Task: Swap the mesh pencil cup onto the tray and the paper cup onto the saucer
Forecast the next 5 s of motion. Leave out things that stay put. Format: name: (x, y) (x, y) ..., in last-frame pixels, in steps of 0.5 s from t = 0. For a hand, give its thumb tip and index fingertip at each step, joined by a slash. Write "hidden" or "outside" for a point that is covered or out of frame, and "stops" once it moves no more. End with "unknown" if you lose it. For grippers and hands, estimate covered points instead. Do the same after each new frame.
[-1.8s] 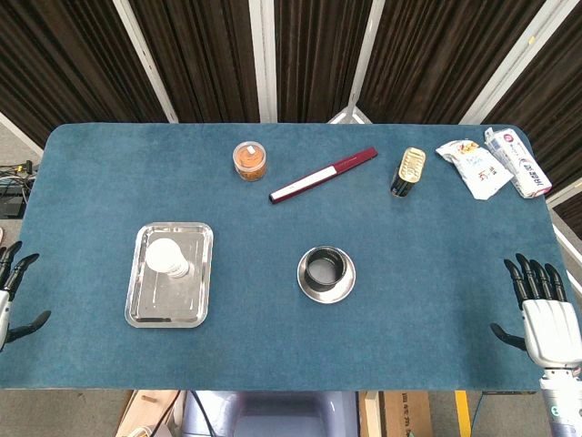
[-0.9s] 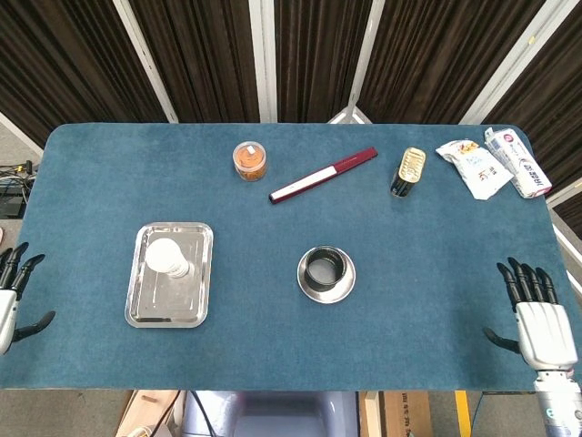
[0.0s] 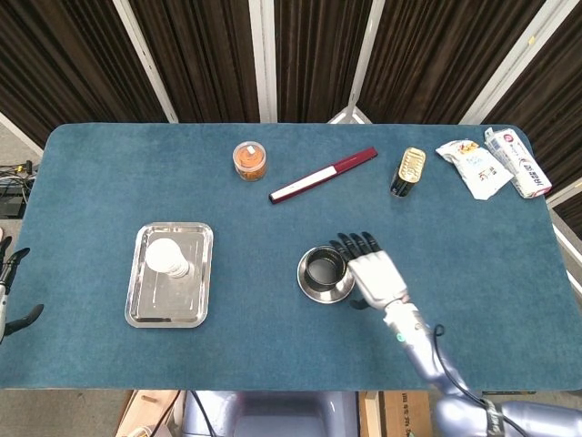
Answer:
black mesh pencil cup: (325, 269) (325, 269) (324, 269) (320, 263) (297, 244) (276, 242) stops
left robot hand: (43, 306)/(29, 249) (39, 304)/(24, 248) (37, 304)/(21, 248) (35, 304)/(19, 248) (31, 303)/(14, 248) (21, 300)/(3, 247) (23, 300)/(0, 247) (74, 297)/(69, 239) (146, 292)/(158, 235) (177, 286)/(192, 233) (172, 285)/(185, 238)
right robot hand: (351, 303)/(330, 241) (316, 299)/(292, 240) (321, 293)/(305, 246) (320, 285)/(304, 241) (299, 265)/(280, 220) (277, 263)/(256, 216) (284, 262)/(262, 202) (379, 284)/(368, 217) (449, 329)/(453, 262) (462, 338)/(470, 270) (461, 334)/(471, 268)

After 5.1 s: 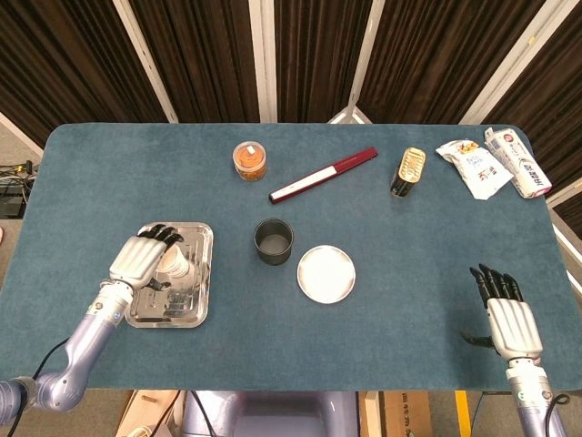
white paper cup: (167, 258) (170, 263) (182, 256) (236, 284) (252, 290) stops
left robot hand: (170, 285)/(183, 239) (171, 278)/(181, 248) (185, 271)/(195, 243) (236, 299)/(251, 270) (253, 316)/(274, 280) (255, 301)/(275, 256) (271, 274)/(292, 224) (274, 271)/(294, 224) (271, 267)/(292, 222) (267, 266)/(290, 224) (262, 264)/(287, 226)
right robot hand: (461, 333)/(471, 268) (459, 332)/(470, 267) (458, 332)/(469, 267) (465, 329)/(480, 265) (468, 328)/(484, 264) (471, 328)/(488, 263) (475, 327)/(493, 263) (479, 328)/(496, 264) (479, 328)/(497, 264) (476, 327)/(494, 264) (473, 327)/(492, 264)

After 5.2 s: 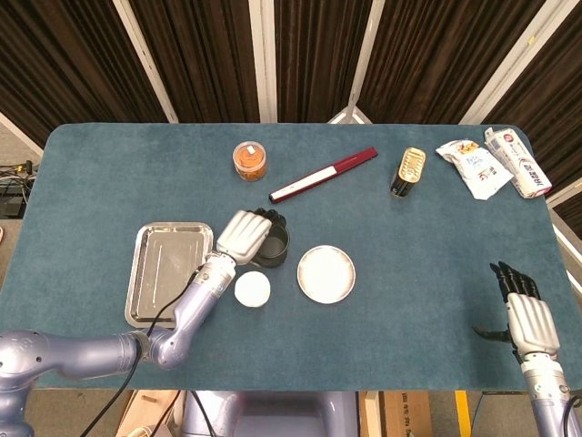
black mesh pencil cup: (269, 244) (249, 229) (198, 241) (178, 256) (175, 260) stops
left robot hand: (259, 264)/(286, 225) (240, 250)/(266, 207) (189, 262)/(212, 219) (168, 276)/(190, 233) (166, 282)/(187, 233) (167, 282)/(188, 227) (156, 281)/(179, 221) (100, 296)/(101, 243) (83, 299)/(74, 247) (76, 295)/(65, 244) (71, 292)/(57, 243)
right robot hand: (473, 328)/(491, 264) (473, 328)/(491, 264) (472, 327)/(490, 264) (472, 327)/(489, 264) (471, 327)/(489, 264) (470, 330)/(486, 266) (439, 327)/(442, 262) (356, 317)/(332, 255) (297, 327)/(262, 268) (269, 323)/(234, 268) (266, 313)/(238, 266)

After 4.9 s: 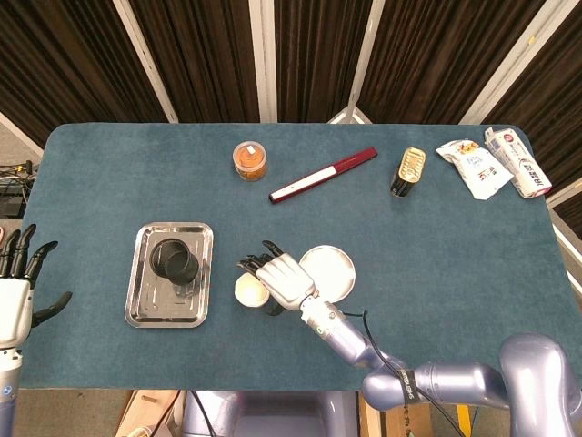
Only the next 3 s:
white paper cup: (252, 290) (253, 293) (268, 280) (296, 269) (319, 264) (324, 264) (325, 264)
right robot hand: (267, 313)/(238, 264) (261, 313)/(237, 273) (275, 300)/(256, 259) (299, 289)/(286, 249) (320, 283)/(309, 244) (332, 284)/(316, 232) (404, 280)/(402, 216)

